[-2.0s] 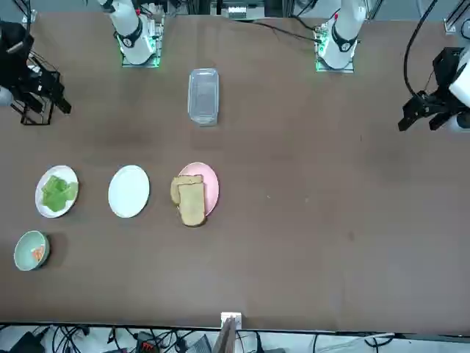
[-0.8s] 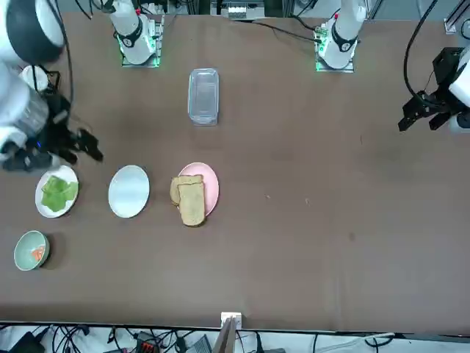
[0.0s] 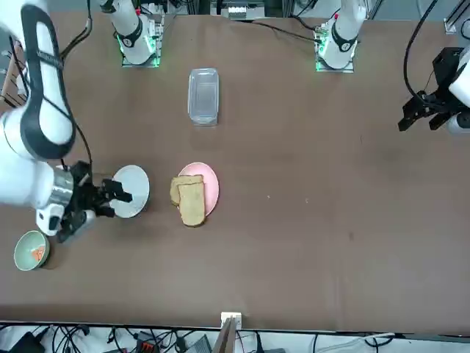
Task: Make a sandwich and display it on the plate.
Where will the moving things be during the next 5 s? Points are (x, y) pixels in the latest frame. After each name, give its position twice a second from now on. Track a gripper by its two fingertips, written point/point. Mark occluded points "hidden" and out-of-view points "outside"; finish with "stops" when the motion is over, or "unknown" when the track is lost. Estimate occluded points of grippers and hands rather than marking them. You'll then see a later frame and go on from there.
left gripper: (131, 198)/(114, 213) (154, 208)/(143, 225) (183, 215)/(172, 232) (188, 221)/(178, 235) (189, 222)/(181, 235) (191, 221)/(183, 233) (193, 220)/(186, 231) (195, 218)/(188, 229) (195, 219)/(190, 227) (195, 220)/(191, 225) (194, 218)/(191, 222)

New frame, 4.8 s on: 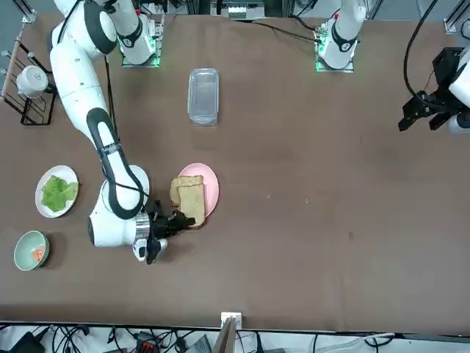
bread slice: (192, 206) (190, 201) (179, 197) (158, 194) (137, 192) (129, 189) stops
left gripper: (195, 221)/(192, 225) (193, 215)/(190, 219) (181, 210)/(178, 214) (159, 208)/(156, 211) (137, 205)/(134, 209) (129, 202)/(126, 206) (126, 199)/(123, 203) stops

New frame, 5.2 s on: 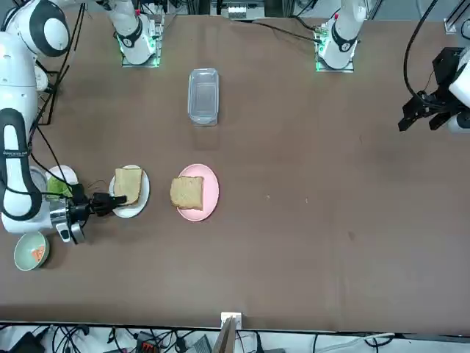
left gripper: (127, 198)/(124, 202) (126, 199)/(123, 204) (124, 199)/(121, 208) (117, 199)/(117, 212) (109, 203)/(107, 216) (91, 204)/(88, 218) (72, 199)/(63, 213) (52, 210)/(38, 218) (49, 223)/(26, 231) (55, 231)/(36, 236) (58, 238)/(43, 240)

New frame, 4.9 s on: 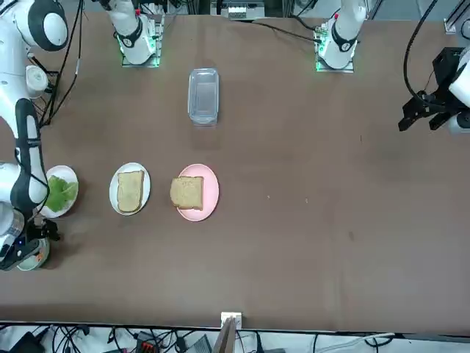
green bowl: (32, 251) (30, 252) (27, 252) (35, 246) (81, 223) (102, 206) (122, 188) (128, 186) stops
left gripper: (60, 238)/(43, 240) (52, 241)/(46, 242) (48, 240)/(44, 241) (58, 236)/(54, 238) (101, 221)/(96, 221) (117, 206)/(113, 206) (134, 191)/(131, 191) (137, 190)/(134, 190) (134, 190)/(131, 190) (131, 188)/(128, 188) (129, 186)/(126, 188)

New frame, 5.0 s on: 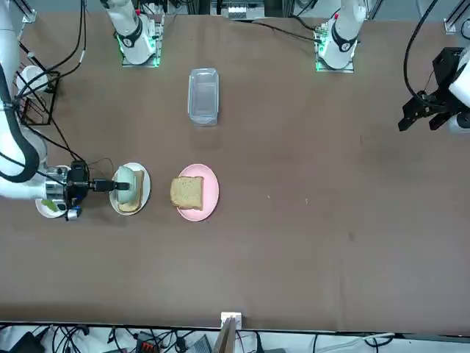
green bowl: (126, 185) (125, 186) (124, 186) (123, 185) (122, 185) (122, 185) (123, 185) (123, 185) (125, 186) (120, 189) (98, 205)
left gripper: (129, 186)/(126, 188) (127, 185)/(124, 187) (125, 183)/(123, 186) (123, 182)/(121, 185) (120, 180)/(119, 183) (119, 179)/(118, 182) (118, 178)/(118, 181) (119, 177)/(118, 181) (120, 176)/(120, 180) (115, 180)/(115, 184) (96, 195)/(94, 198)

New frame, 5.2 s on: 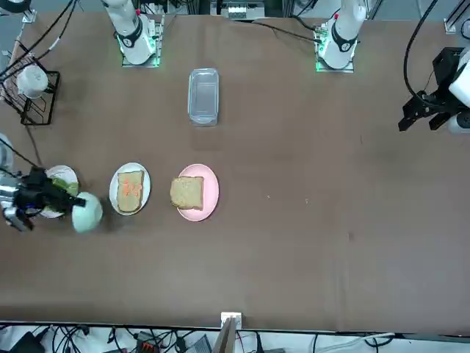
green bowl: (87, 213) (70, 228) (45, 236) (33, 240) (38, 242) (45, 243) stops
left gripper: (86, 202)/(84, 205) (76, 218)/(73, 221) (60, 225)/(57, 227) (52, 229)/(47, 230) (55, 232)/(48, 234) (59, 232)/(47, 234) (55, 221)/(35, 225) (49, 201)/(26, 212) (53, 185)/(32, 193) (60, 181)/(39, 188) (61, 180)/(41, 187)

